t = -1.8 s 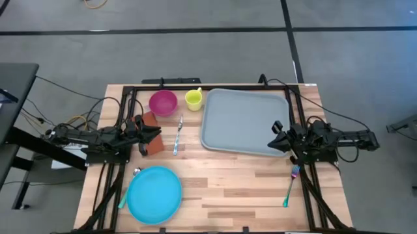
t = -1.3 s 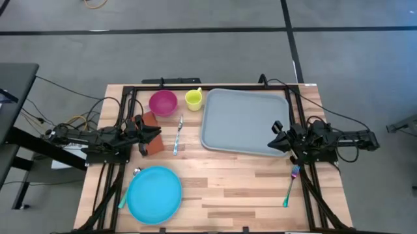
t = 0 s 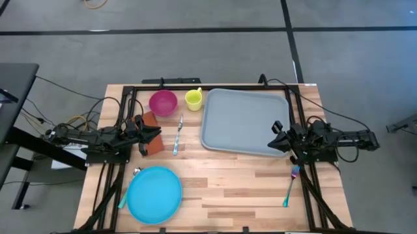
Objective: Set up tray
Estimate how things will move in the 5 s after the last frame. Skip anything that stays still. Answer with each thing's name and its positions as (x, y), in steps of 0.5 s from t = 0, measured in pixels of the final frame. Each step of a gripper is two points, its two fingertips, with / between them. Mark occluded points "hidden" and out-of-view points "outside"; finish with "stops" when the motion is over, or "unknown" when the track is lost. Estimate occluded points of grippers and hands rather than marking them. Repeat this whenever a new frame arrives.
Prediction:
robot's left gripper: (161, 128)/(161, 131) (161, 128)/(161, 131) (161, 127)/(161, 130) (160, 126)/(161, 128) (160, 124)/(160, 126) (160, 124)/(160, 126) (160, 124)/(160, 126) (160, 125)/(161, 127) (159, 122)/(160, 124) (158, 121)/(159, 122) (151, 112)/(152, 113)
robot's right gripper: (268, 145)/(268, 145) (268, 145)/(268, 145) (268, 145)/(268, 145) (268, 145)/(268, 145) (266, 146)/(266, 146) (267, 123)/(267, 123) (270, 121)/(270, 121) (273, 118)/(273, 118) (275, 115)/(275, 115) (272, 120)/(272, 114) (261, 109)/(263, 103)

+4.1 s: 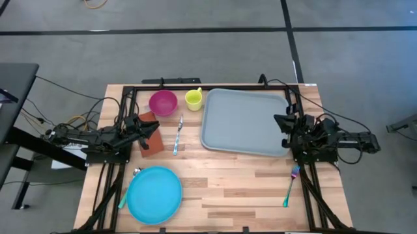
robot's left gripper: (159, 122)/(160, 124) (157, 120)/(158, 121) (149, 111)/(150, 113) (139, 101)/(141, 104) (145, 104)/(147, 108) stops
robot's right gripper: (274, 116)/(274, 115) (271, 119)/(272, 113) (251, 106)/(253, 101) (209, 98)/(212, 91) (192, 106)/(193, 100) (190, 106)/(192, 100) (191, 106)/(193, 100) (192, 107)/(193, 101) (192, 106)/(194, 100) (193, 106)/(194, 100) (192, 111)/(191, 107)

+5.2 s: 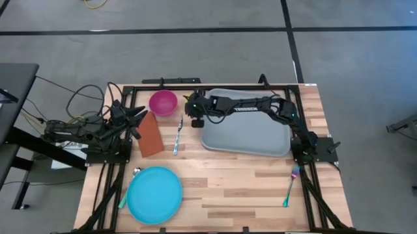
yellow cup: (194, 99) (194, 101) hidden hidden (262, 108) (276, 107) (275, 106) (277, 104) stops
robot's right gripper: (191, 109)/(191, 105) (192, 112)/(192, 112) (208, 109)/(208, 109) (233, 102)/(233, 101) (251, 107)/(251, 107) (265, 112)/(265, 111) (268, 106)/(268, 106) (270, 103)/(272, 102) (272, 106)/(276, 103) (269, 99)/(272, 96) (252, 117)/(254, 115)

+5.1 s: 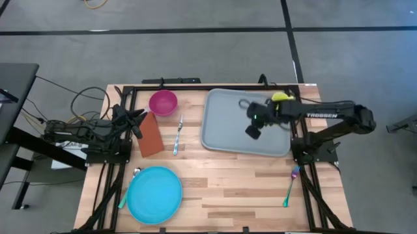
yellow cup: (280, 103) (280, 103) (280, 103) (275, 105) (271, 108) (268, 112) (267, 113) (267, 113) (265, 115) (264, 117) (263, 120)
grey tray: (246, 122) (246, 122) (246, 122) (244, 127) (242, 133) (240, 140) (240, 141) (240, 142) (237, 143) (235, 145) (234, 147)
robot's right gripper: (253, 120)/(254, 119) (251, 128)/(251, 128) (243, 119)/(243, 119) (235, 122)/(235, 122) (232, 133)/(232, 133) (228, 144)/(228, 144) (233, 142)/(233, 142) (259, 144)/(259, 144) (257, 149)/(257, 149) (251, 157)/(251, 157) (245, 155)/(245, 155)

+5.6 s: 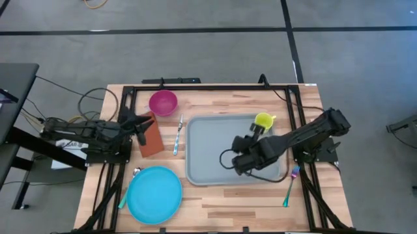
blue plate: (154, 195) (154, 195) (154, 195) (154, 195) (154, 195) (154, 195) (161, 201) (186, 188) (223, 161) (221, 158) (218, 156)
robot's left gripper: (153, 117)/(155, 120) (156, 108)/(158, 111) (173, 132)/(174, 138) (174, 166)/(173, 171) (174, 168)/(172, 173) (175, 171)/(173, 175) (173, 175)/(172, 175) (203, 163)/(203, 163) (219, 135)/(219, 135) (214, 131)/(214, 131) (213, 125)/(213, 130)
robot's right gripper: (242, 140)/(242, 140) (267, 116)/(267, 116) (274, 109)/(274, 109) (260, 115)/(261, 113) (251, 117)/(252, 113) (249, 118)/(251, 114) (249, 119)/(251, 115) (249, 119)/(251, 115) (252, 120)/(254, 116) stops

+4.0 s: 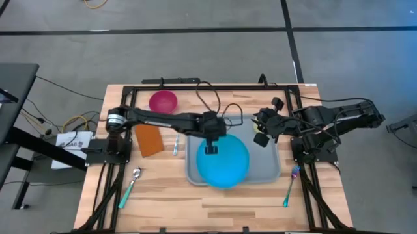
magenta bowl: (163, 103) (163, 103) (163, 103) (163, 103) (163, 103) (163, 103) (163, 102) (164, 100) (164, 98) (187, 115) (207, 143)
robot's left gripper: (219, 135)/(219, 135) (214, 131)/(214, 131) (213, 125)/(213, 130) (204, 116)/(204, 122) (185, 112)/(186, 118) (165, 116)/(168, 120) (171, 109)/(174, 113) (174, 106)/(176, 110) (173, 109)/(173, 109) (194, 127)/(194, 127) (208, 169)/(208, 169)
robot's right gripper: (252, 120)/(254, 116) (253, 120)/(255, 116) (253, 120)/(255, 116) (254, 126)/(256, 122) (264, 132)/(266, 128) (254, 140)/(255, 136) (252, 136)/(253, 132) stops

